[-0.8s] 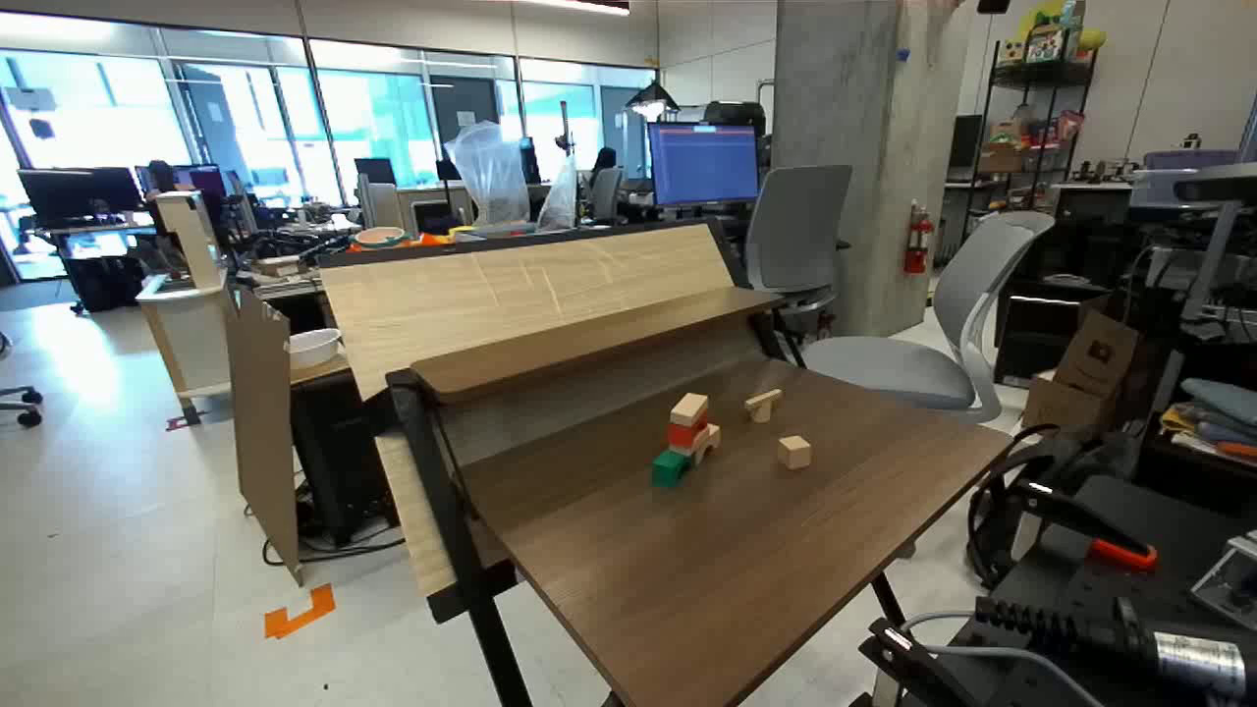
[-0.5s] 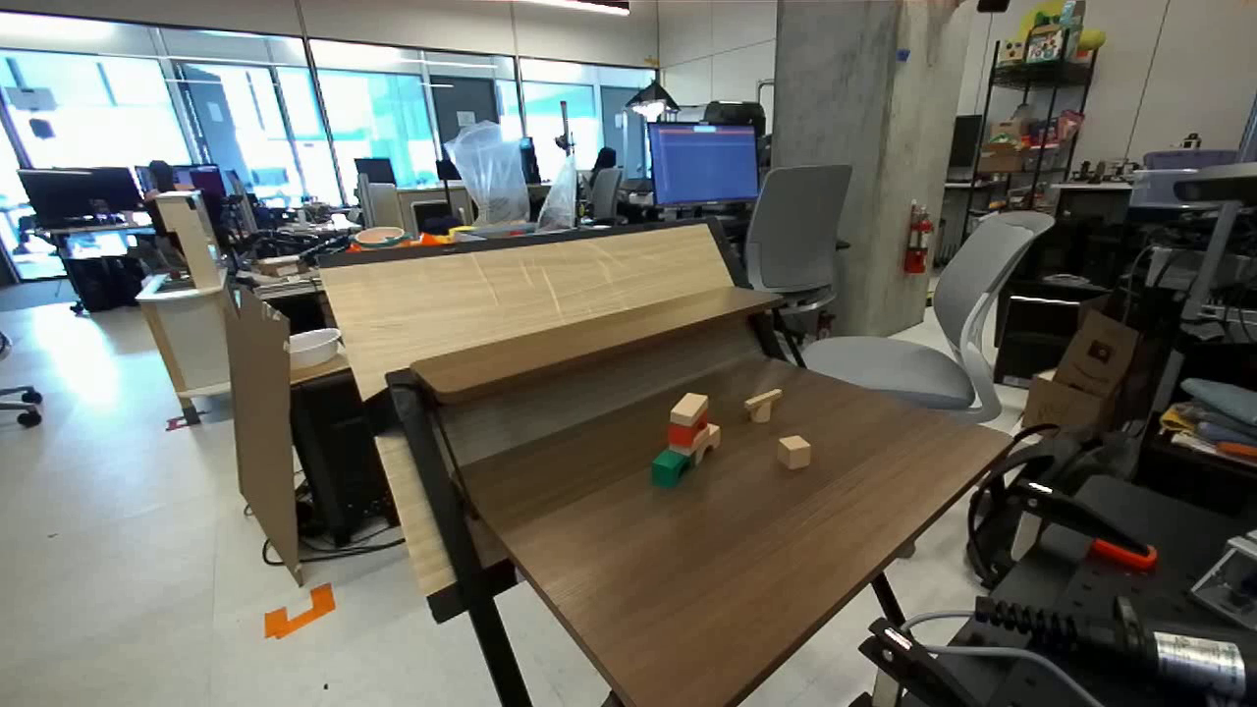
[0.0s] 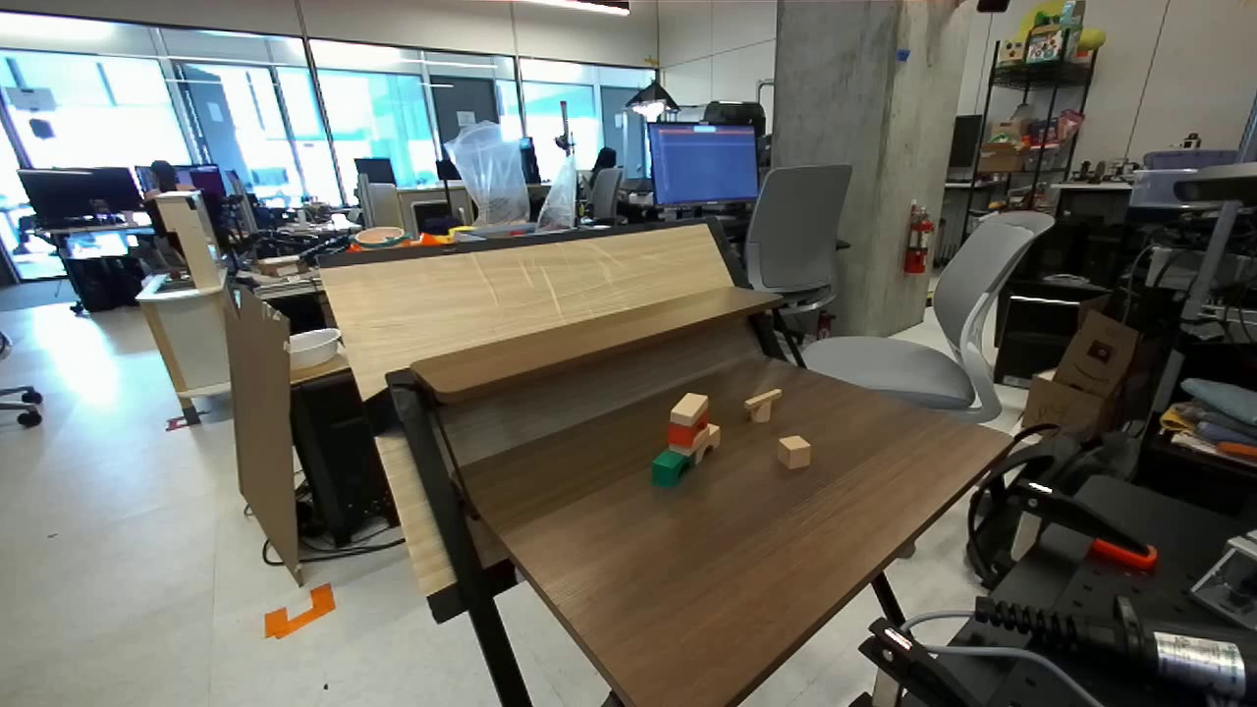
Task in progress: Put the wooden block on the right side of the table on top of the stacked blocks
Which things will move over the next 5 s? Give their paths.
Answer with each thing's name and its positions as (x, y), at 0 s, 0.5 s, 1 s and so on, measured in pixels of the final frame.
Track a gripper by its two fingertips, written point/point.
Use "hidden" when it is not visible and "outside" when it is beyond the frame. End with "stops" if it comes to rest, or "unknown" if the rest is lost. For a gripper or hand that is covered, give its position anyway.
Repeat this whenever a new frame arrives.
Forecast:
gripper: (993, 11)/outside (993, 11)/outside (945, 79)/(904, 70) (892, 265)/(838, 287) (849, 328)/(795, 352) (806, 326)/(751, 343) (806, 326)/(751, 343) (813, 342)/(758, 361) (818, 374)/(763, 393) (821, 397)/(765, 412) (824, 419)/(769, 434)

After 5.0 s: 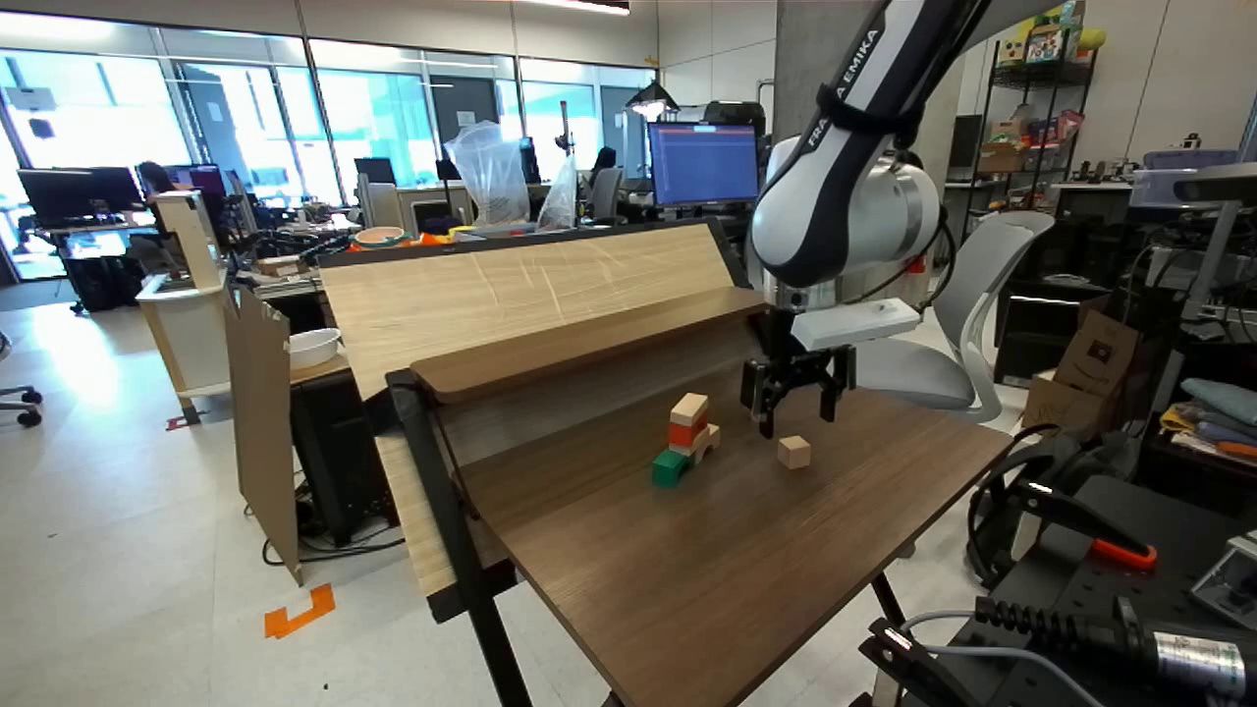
plain wooden cube: (793, 452) (793, 452) (793, 452) (787, 443) (765, 411) (740, 382) (722, 379) (711, 378) (701, 379) (694, 386) (689, 392)
gripper: (824, 419)/(769, 434) (823, 432)/(768, 448) (813, 448)/(777, 459) (796, 447)/(776, 453) (771, 410)/(750, 414) (746, 379)/(724, 382) (728, 381)/(706, 385) (716, 382)/(694, 385) (708, 378)/(685, 381) (698, 385)/(675, 387) (704, 394)/(673, 397)

